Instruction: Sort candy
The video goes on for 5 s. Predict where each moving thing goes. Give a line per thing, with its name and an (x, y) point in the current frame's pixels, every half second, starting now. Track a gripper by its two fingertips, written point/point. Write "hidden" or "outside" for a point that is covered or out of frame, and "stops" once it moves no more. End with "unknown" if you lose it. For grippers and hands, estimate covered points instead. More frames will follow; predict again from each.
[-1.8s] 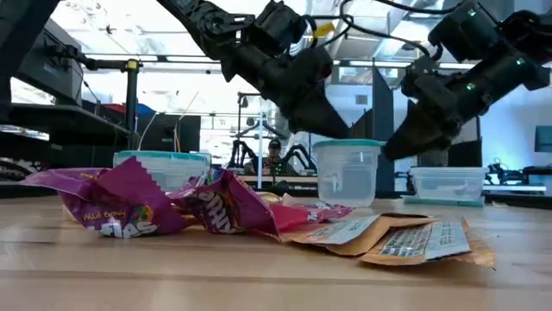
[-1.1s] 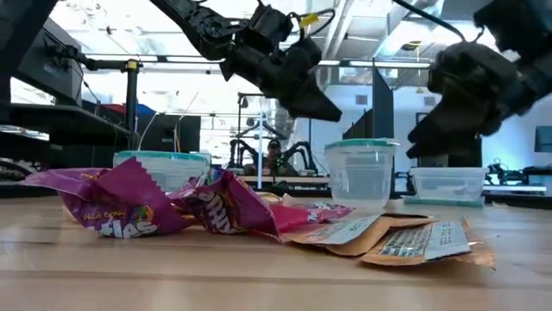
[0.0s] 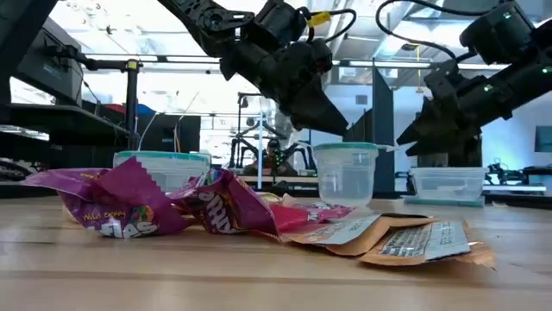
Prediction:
small round teal-rimmed lid: (347, 147) (347, 147) (345, 147) (342, 145) (342, 145) (341, 143) (340, 141) stops
left gripper: (344, 136)/(348, 127) (341, 123)/(345, 116) (340, 145)/(344, 142) (350, 143)/(354, 138) (356, 140)/(360, 135) (352, 138)/(356, 132) (348, 136)/(352, 130) (341, 126)/(345, 121) (332, 112)/(335, 108) (302, 102)/(306, 98) (280, 107)/(284, 102)
right gripper: (397, 142)/(405, 153) (406, 139)/(409, 155) (376, 155)/(380, 168) (369, 149)/(374, 158) (380, 165)/(381, 173) (375, 151)/(374, 162) (370, 138)/(367, 150) (371, 128)/(370, 140) (377, 122)/(381, 129) (373, 107)/(378, 112) (358, 107)/(363, 116)

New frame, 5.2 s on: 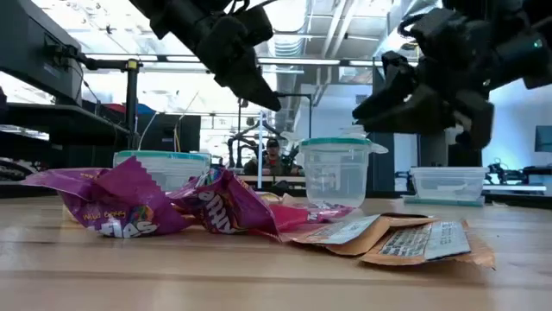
small clear plastic cup container: (336, 175) (336, 175) (334, 174) (326, 172) stops
small round teal-rimmed lid: (336, 142) (337, 136) (335, 124) (328, 126) (332, 161) (338, 168) (344, 180) (345, 198) stops
left gripper: (278, 111)/(281, 107) (277, 112)/(281, 108) (277, 113)/(281, 109) (278, 113)/(281, 109) (278, 113)/(281, 109) (278, 113)/(281, 109) (278, 113)/(281, 109) (277, 113)/(281, 109) (272, 110)/(276, 106) (254, 99)/(257, 95) (239, 119)/(242, 114)
right gripper: (352, 113)/(356, 124) (349, 105)/(352, 113) (343, 89)/(345, 96) (333, 86)/(336, 90) (333, 120)/(337, 124) (342, 133)/(348, 136) (343, 131)/(348, 138) (346, 117)/(345, 130) (340, 106)/(347, 113) (332, 89)/(336, 98) (330, 78)/(331, 89)

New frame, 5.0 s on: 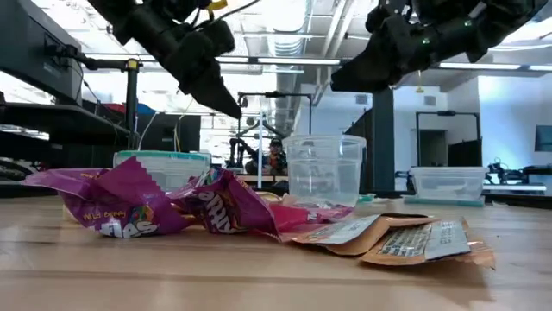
small clear plastic cup container: (324, 172) (324, 172) (324, 172) (325, 171) (328, 170) (334, 144) (344, 168) stops
wide clear container with teal lid: (162, 176) (162, 176) (162, 176) (162, 176) (162, 176) (162, 176) (162, 176) (162, 176) (172, 176) (210, 175) (212, 175)
left gripper: (239, 119)/(242, 114) (218, 94)/(222, 90) (190, 123)/(195, 119) (180, 133)/(185, 129) (176, 139)/(183, 136) (176, 139)/(183, 136) (176, 139)/(183, 136) (172, 139)/(180, 135) (165, 146)/(180, 143) (187, 154)/(205, 150) (172, 143)/(184, 141)
right gripper: (330, 78)/(331, 89) (330, 78)/(331, 89) (329, 92)/(331, 104) (327, 124)/(333, 134) (341, 145)/(356, 150) (331, 131)/(346, 131) (347, 155)/(359, 156) (344, 142)/(354, 145) (343, 85)/(344, 96) (327, 94)/(325, 107) (292, 100)/(291, 111)

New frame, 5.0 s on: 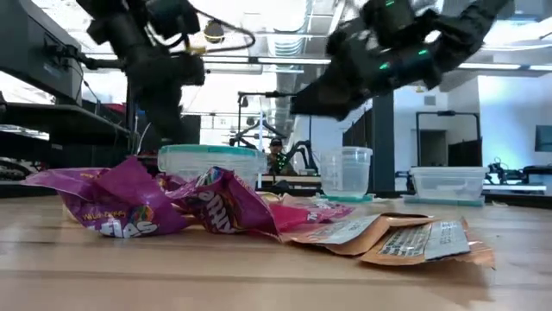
wide clear container with teal lid: (212, 175) (223, 175) (231, 175) stops
left gripper: (172, 143)/(184, 141) (191, 141)/(199, 138) (213, 130)/(217, 127) (243, 144)/(248, 142) (244, 149)/(250, 146) (242, 149)/(248, 146) (244, 143)/(249, 140) (230, 138)/(236, 135) (187, 149)/(195, 147) stops
right gripper: (292, 100)/(291, 111) (273, 102)/(274, 113) (278, 98)/(279, 109) (285, 155)/(285, 171) (260, 172)/(263, 184) (253, 125)/(251, 146) (255, 97)/(253, 117) (265, 110)/(268, 120) (267, 146)/(273, 150) stops

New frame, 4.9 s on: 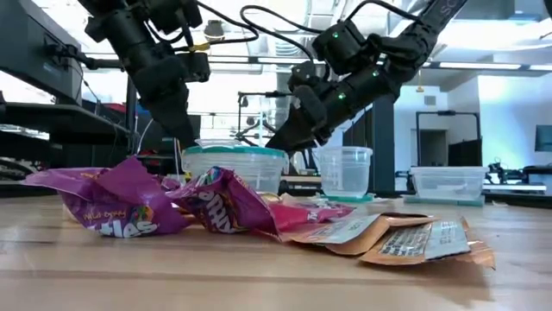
left gripper: (188, 151)/(197, 148) (190, 151)/(198, 148) (195, 146)/(203, 141) (202, 139)/(208, 133) (207, 142)/(212, 137) (203, 148)/(210, 144) (220, 130)/(226, 125) (224, 135)/(229, 131) (221, 145)/(226, 141) (229, 132)/(234, 129) (233, 138)/(239, 134)
right gripper: (265, 147)/(272, 151) (265, 147)/(272, 151) (264, 127)/(271, 134) (272, 132)/(278, 139) (272, 141)/(280, 147) (267, 128)/(273, 139) (287, 103)/(283, 124) (289, 117)/(288, 133) (284, 123)/(286, 136) (294, 121)/(296, 138) (287, 125)/(288, 143)

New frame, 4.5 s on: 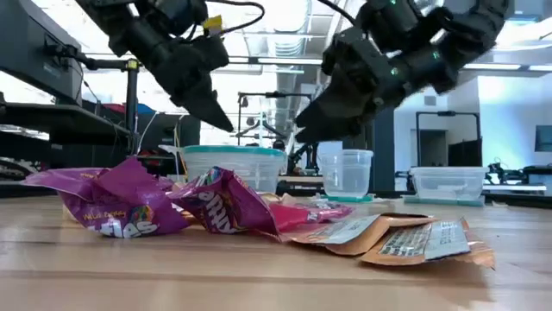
wide clear container with teal lid: (233, 175) (239, 175) (244, 175) (247, 175) (245, 175) (242, 175) (242, 175) (242, 175) (242, 175) (244, 175) (252, 175)
left gripper: (229, 132)/(234, 129) (233, 138)/(239, 134) (237, 143)/(244, 139) (231, 148)/(238, 144) (209, 152)/(214, 149) (186, 156)/(191, 154) (185, 159)/(190, 155) (185, 159)/(190, 155) (185, 159)/(190, 155) (189, 162)/(194, 158) (181, 174)/(187, 171)
right gripper: (294, 121)/(296, 138) (287, 125)/(288, 143) (280, 129)/(280, 148) (278, 128)/(278, 146) (282, 119)/(285, 135) (286, 111)/(291, 124) (278, 131)/(281, 141) (273, 141)/(278, 147) (271, 143)/(277, 148) (271, 143)/(277, 149) (274, 137)/(278, 148)

